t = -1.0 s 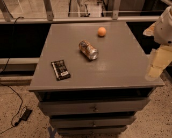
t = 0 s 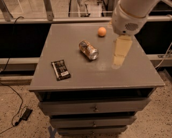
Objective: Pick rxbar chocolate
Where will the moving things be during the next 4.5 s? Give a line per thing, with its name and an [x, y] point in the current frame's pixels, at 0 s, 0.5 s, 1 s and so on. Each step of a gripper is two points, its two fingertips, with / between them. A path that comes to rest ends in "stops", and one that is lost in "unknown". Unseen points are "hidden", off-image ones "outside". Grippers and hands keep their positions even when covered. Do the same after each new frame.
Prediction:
robot gripper: [116, 67]/[109, 26] [102, 65]/[97, 25] [88, 63]/[84, 24] [78, 64]/[74, 28] [73, 72]/[69, 39] [69, 79]/[64, 51] [65, 80]/[61, 61] [63, 78]/[60, 68] [64, 77]/[61, 69] [64, 77]/[62, 68]

